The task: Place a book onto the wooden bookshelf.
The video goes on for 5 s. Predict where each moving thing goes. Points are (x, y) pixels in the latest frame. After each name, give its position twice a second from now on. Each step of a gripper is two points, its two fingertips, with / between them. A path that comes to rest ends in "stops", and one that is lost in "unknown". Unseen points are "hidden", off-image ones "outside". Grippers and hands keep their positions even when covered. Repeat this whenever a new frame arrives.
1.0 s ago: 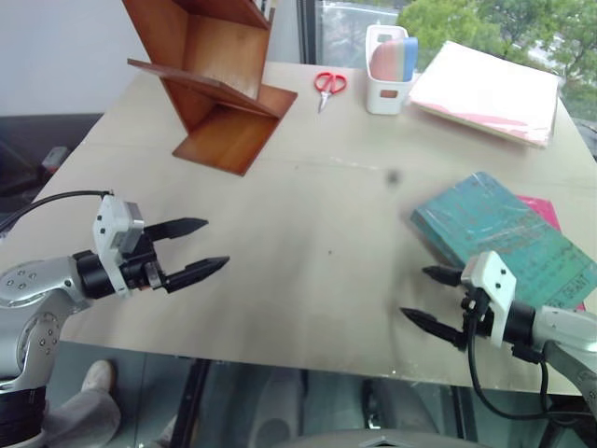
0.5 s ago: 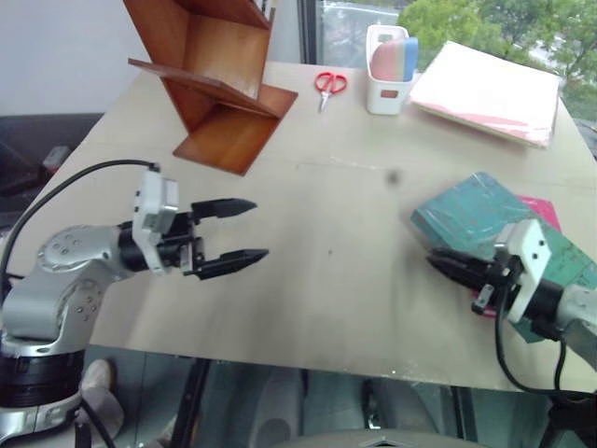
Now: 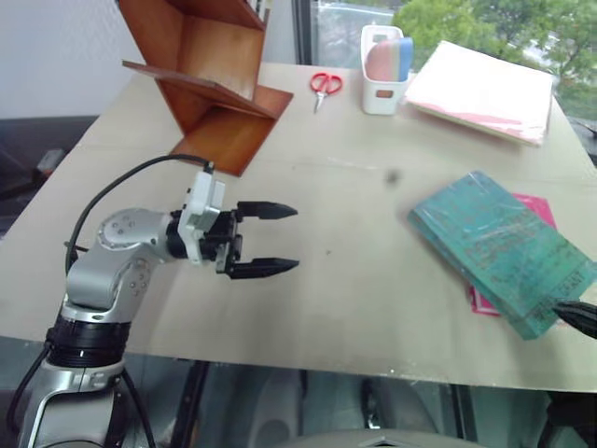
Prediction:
teal book: (505, 251) (505, 251) (502, 247) (494, 241) (494, 241) (488, 237) (488, 238) (453, 232) (401, 225) stops
pink book: (523, 259) (523, 259) (525, 259) (523, 258) (523, 258) (518, 253) (515, 256) (479, 251) (431, 240) stops
left gripper: (298, 212)/(299, 263) (299, 218)/(301, 268) (304, 215)/(308, 263) (312, 210)/(319, 256) (327, 196)/(335, 238) (312, 199)/(323, 243) (310, 205)/(314, 257) (310, 204)/(314, 256) (309, 204)/(313, 255) (302, 215)/(312, 255) (316, 226)/(329, 237)
right gripper: (556, 301)/(552, 309) (563, 338)/(560, 343) (535, 338)/(531, 343) (512, 336)/(508, 343) (580, 296)/(579, 301) outside (560, 235)/(559, 240) (525, 235)/(524, 241) (480, 217)/(478, 223) (500, 205)/(490, 216) (480, 242)/(453, 284)

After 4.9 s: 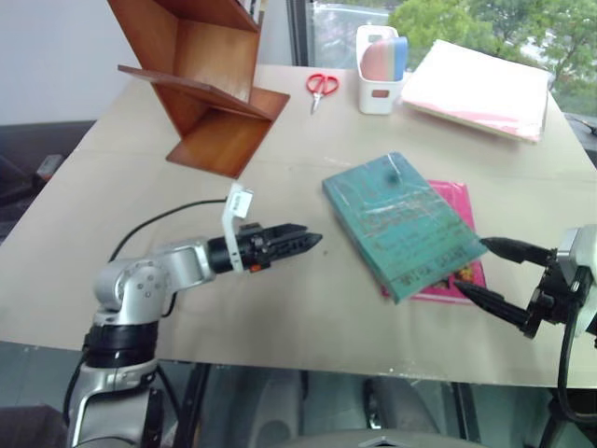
teal book: (401, 225) (404, 226) (406, 226) (374, 211) (300, 154) (330, 63) (263, 47) (201, 66) (191, 67) (177, 61) (177, 64)
left gripper: (307, 228)/(323, 237) (354, 221)/(357, 235) (382, 218)/(378, 231) (347, 207)/(344, 218) (279, 158)/(279, 171) (286, 69)/(288, 88) (233, 44)/(232, 62) (194, 55)/(190, 73) (182, 51)/(181, 81) (171, 41)/(190, 93) (284, 86)/(326, 136)
right gripper: (479, 241)/(454, 283) (480, 245)/(450, 290) (482, 252)/(447, 298) (473, 242)/(440, 288) (448, 222)/(420, 266) (433, 203)/(407, 249) (445, 139)/(411, 190) (450, 101)/(407, 153) (444, 98)/(399, 150) (440, 121)/(400, 171) (460, 161)/(424, 193)

